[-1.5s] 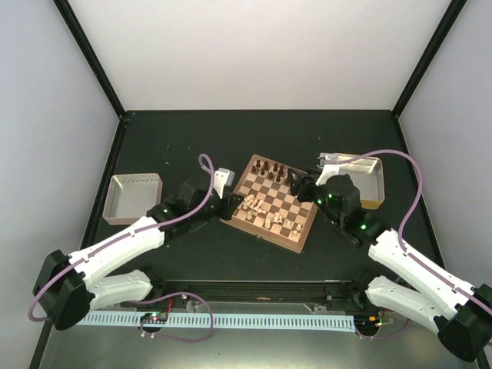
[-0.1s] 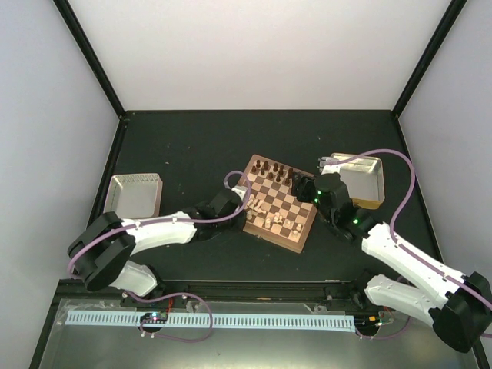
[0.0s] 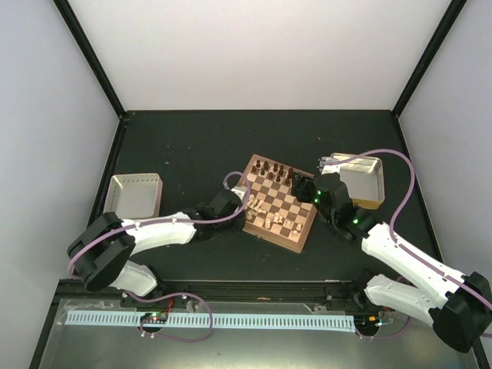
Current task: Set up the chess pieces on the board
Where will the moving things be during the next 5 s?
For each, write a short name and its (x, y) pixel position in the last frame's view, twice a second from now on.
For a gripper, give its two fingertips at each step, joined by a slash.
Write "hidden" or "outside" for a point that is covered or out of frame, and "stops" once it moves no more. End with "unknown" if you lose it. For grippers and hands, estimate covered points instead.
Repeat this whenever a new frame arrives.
left gripper: (244, 213)/(241, 219) (247, 207)/(244, 214) (249, 201)/(246, 208) (250, 197)/(246, 204) (244, 199)/(241, 205) (243, 199)/(240, 205) (248, 201)/(245, 207) (262, 209)/(258, 215) (276, 216)/(271, 224) (287, 219)/(282, 228) (289, 218)/(284, 227)
right gripper: (294, 174)/(293, 188) (286, 190)/(289, 199) (279, 206)/(285, 210) (273, 220)/(281, 219) (270, 221)/(279, 219) (267, 216)/(276, 216) (270, 207)/(278, 207) (286, 200)/(289, 205) (302, 192)/(300, 203) (309, 189)/(305, 202) (309, 189)/(305, 202)

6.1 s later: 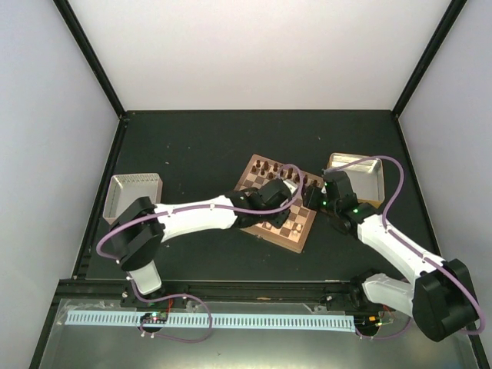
white chess knight: hidden (277, 201) hidden hidden hidden hidden (266, 178) (265, 182) (264, 182) (264, 182) hidden
left gripper: (288, 215)/(281, 224) (260, 197)/(256, 208) (248, 190)/(245, 199) (245, 190)/(243, 197) (244, 190)/(242, 197) (248, 190)/(246, 195) (256, 188)/(255, 193) (258, 184)/(264, 192) (260, 183)/(266, 191) stops
right gripper: (307, 190)/(304, 203) (288, 192)/(288, 203) (274, 194)/(276, 203) (270, 198)/(273, 206) (268, 200)/(272, 207) (267, 189)/(271, 197) (265, 169)/(269, 180) (265, 174)/(269, 183) (265, 174)/(269, 183) (266, 174)/(269, 182) (280, 176)/(281, 185)

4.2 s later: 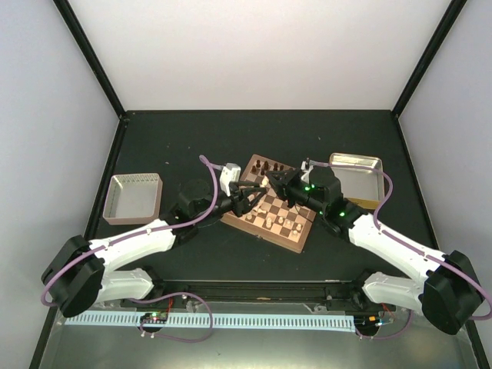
white chess knight: (264, 181) (264, 182) hidden hidden hidden (322, 211) hidden (372, 223) (372, 222) (373, 224) hidden
left gripper: (261, 184)/(266, 191) (261, 185)/(266, 192) (263, 185)/(262, 193) (265, 186)/(259, 194) (270, 196)/(264, 199) (275, 205)/(269, 205) (274, 208)/(266, 205) (274, 207)/(264, 204) (273, 209)/(264, 206) (272, 216)/(265, 214) (268, 201)/(261, 203)
right gripper: (266, 174)/(269, 182) (267, 175)/(270, 182) (287, 177)/(287, 187) (306, 179)/(303, 191) (316, 193)/(314, 203) (326, 206)/(324, 214) (326, 207)/(323, 214) (324, 207)/(322, 214) (324, 207)/(322, 214) (324, 207)/(322, 214) (319, 199)/(316, 209)

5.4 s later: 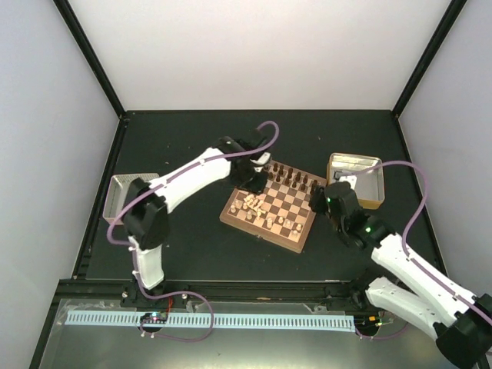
white chess knight: hidden hidden (373, 224) (373, 223) (372, 223) (372, 222) (371, 222) (370, 222) (367, 222) (348, 213) (311, 196)
left gripper: (264, 185)/(259, 192) (247, 174)/(244, 182) (230, 162)/(228, 171) (229, 159)/(227, 168) (231, 158)/(229, 166) (232, 158)/(229, 165) (232, 158)/(230, 164) (231, 160)/(229, 166) (231, 162)/(229, 168) (236, 166)/(234, 173) (249, 176)/(251, 183)
right gripper: (313, 191)/(310, 204) (341, 198)/(344, 212) (369, 205)/(379, 219) (373, 204)/(382, 220) (372, 202)/(380, 219) (372, 203)/(378, 219) (371, 205)/(377, 218) (369, 207)/(375, 220) (365, 208)/(372, 219) (347, 204)/(353, 212) (312, 188)/(316, 196)

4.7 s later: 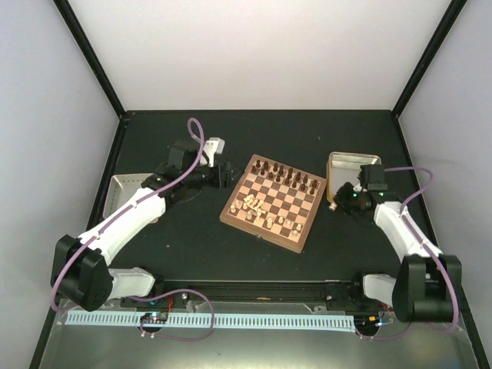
white chess knight: (333, 206) (293, 187) (273, 180) (270, 178) (269, 181) (272, 183) (271, 188) (269, 191) (269, 191) (274, 186) (278, 181)
left gripper: (240, 171)/(238, 178) (257, 182)/(261, 188) (268, 183)/(270, 189) (270, 183)/(272, 188) (269, 182)/(272, 192) (271, 182)/(273, 192) (270, 186)/(273, 196) (269, 188)/(271, 199) (269, 188)/(271, 199) (267, 176)/(271, 195) (256, 170)/(257, 189)
right gripper: (334, 200)/(338, 207) (293, 178)/(297, 186) (273, 172)/(277, 179) (270, 169)/(273, 175) (274, 171)/(275, 177) (277, 176)/(274, 184) (275, 180)/(273, 187) (272, 182)/(271, 188) (271, 183)/(271, 188) (275, 179)/(275, 184) (276, 192)/(279, 197)

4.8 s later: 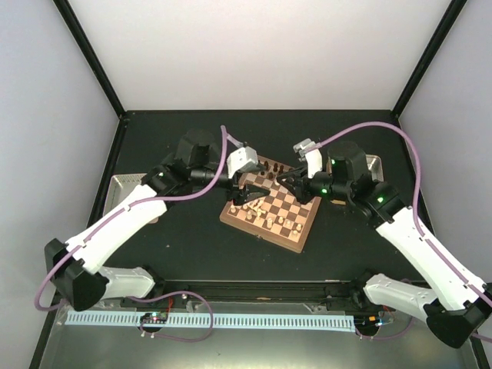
white chess knight: (278, 181) hidden hidden hidden hidden hidden (285, 230) stops
left gripper: (265, 168)/(271, 192) (236, 174)/(231, 183) (234, 177)/(229, 186) (234, 178)/(229, 187) (234, 178)/(230, 187) (233, 178)/(228, 188) (227, 184)/(223, 196) (224, 187)/(220, 200) (224, 188)/(221, 201) (226, 190)/(222, 203) (231, 193)/(226, 206)
right gripper: (278, 177)/(278, 181) (273, 223)/(279, 229) (277, 235)/(284, 238) (277, 237)/(286, 239) (278, 237)/(287, 239) (278, 232)/(287, 233) (263, 211)/(271, 211) (253, 205)/(261, 206) (252, 205)/(260, 207) (252, 199)/(260, 200) (256, 195)/(264, 197)

